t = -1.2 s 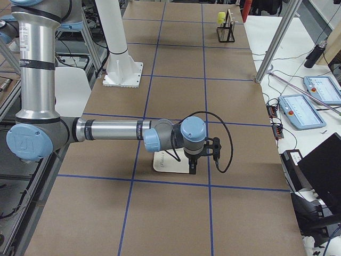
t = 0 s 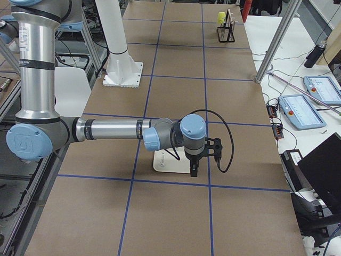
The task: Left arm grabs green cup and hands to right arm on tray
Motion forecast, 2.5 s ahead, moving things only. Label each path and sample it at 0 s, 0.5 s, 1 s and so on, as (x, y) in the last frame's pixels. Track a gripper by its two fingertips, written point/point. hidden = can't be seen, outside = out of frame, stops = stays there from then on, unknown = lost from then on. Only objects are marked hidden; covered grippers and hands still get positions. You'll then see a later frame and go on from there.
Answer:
robot's right gripper: (195, 154)/(195, 173) (195, 155)/(194, 174) (193, 152)/(191, 171) (190, 151)/(187, 170) (185, 160)/(185, 179) (184, 163)/(184, 181)

